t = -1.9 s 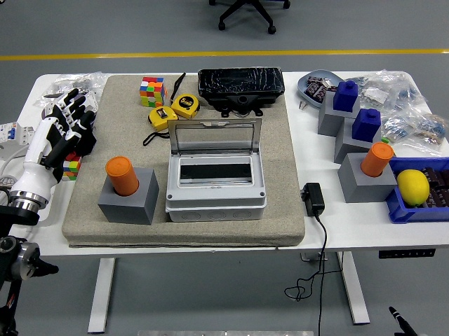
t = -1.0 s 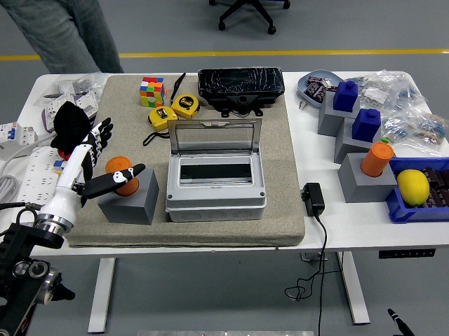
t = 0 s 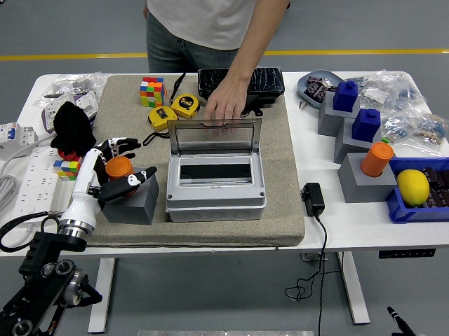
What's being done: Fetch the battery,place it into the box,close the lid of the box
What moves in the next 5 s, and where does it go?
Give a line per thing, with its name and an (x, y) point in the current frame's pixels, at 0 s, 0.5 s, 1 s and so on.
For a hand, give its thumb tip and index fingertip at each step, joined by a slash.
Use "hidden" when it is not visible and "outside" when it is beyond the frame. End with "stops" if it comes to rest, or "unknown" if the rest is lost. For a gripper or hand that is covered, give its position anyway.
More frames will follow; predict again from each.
orange cylindrical battery: (122, 176) (124, 176) (123, 176) (122, 177) (119, 177) (116, 163) (157, 154) (214, 164) (234, 172) (231, 168) (225, 161)
left robot hand: (155, 169)/(137, 141) (160, 174)/(144, 151) (159, 175)/(142, 156) (159, 175)/(139, 162) (157, 173)/(135, 165) (158, 160)/(133, 150) (198, 164)/(178, 142) (249, 184)/(236, 146) (267, 193)/(256, 150) (264, 189)/(253, 147) (256, 181)/(245, 140)
human left hand: (207, 125)/(217, 134) (210, 130)/(208, 145) (209, 130)/(208, 145) (209, 129)/(208, 145) (209, 129)/(208, 145) (209, 129)/(208, 145) (209, 129)/(208, 145) (209, 129)/(208, 145) (209, 129)/(208, 144) (205, 127)/(204, 142) (202, 124)/(203, 141)
human right hand: (148, 14)/(148, 20) (173, 10)/(173, 16) (171, 12)/(172, 20) stops

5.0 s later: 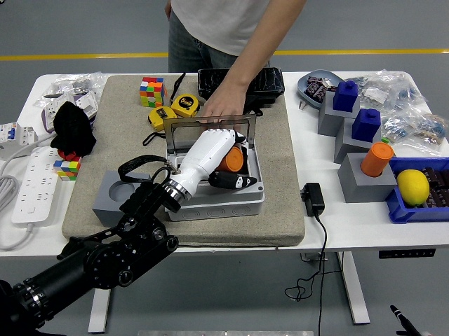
orange cylindrical battery: (225, 161) (226, 162) (224, 167) (225, 170) (226, 176) stops
tinted transparent hinged lid: (210, 134) (210, 134) (211, 136) (210, 132) (212, 138) (213, 139) (214, 139) (214, 165) stops
left robot hand: (256, 181)/(245, 140) (260, 181)/(246, 140) (274, 169)/(247, 140) (274, 164)/(260, 136) (304, 144)/(291, 106) (286, 118)/(265, 83) (259, 144)/(234, 115) (253, 176)/(220, 150) (218, 129)/(200, 113) (162, 109)/(163, 94) (44, 99)/(58, 92)
human left hand: (202, 124)/(203, 141) (208, 127)/(204, 141) (210, 127)/(204, 141) (213, 126)/(206, 141) outside (212, 128)/(209, 143) (214, 127)/(209, 142) (211, 129)/(208, 141) (211, 129)/(207, 142) (207, 126)/(206, 144) (2, 45)/(10, 46)
human right hand: (169, 15)/(170, 22) (169, 15)/(170, 22) (170, 15)/(170, 22) (169, 15)/(170, 22) (168, 15)/(169, 22) (168, 14)/(169, 20) (165, 14)/(166, 20) (160, 13)/(161, 20) outside outside outside

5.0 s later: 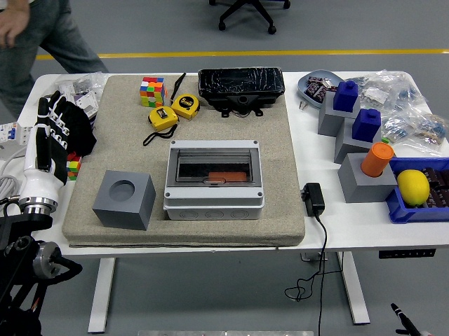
left robot hand: (44, 99)/(58, 92) (65, 98)/(83, 94) (70, 99)/(91, 99) (74, 99)/(96, 102) (77, 99)/(96, 101) (80, 99)/(97, 101) (77, 97)/(95, 99) (77, 96)/(95, 98) (78, 96)/(95, 97) stops

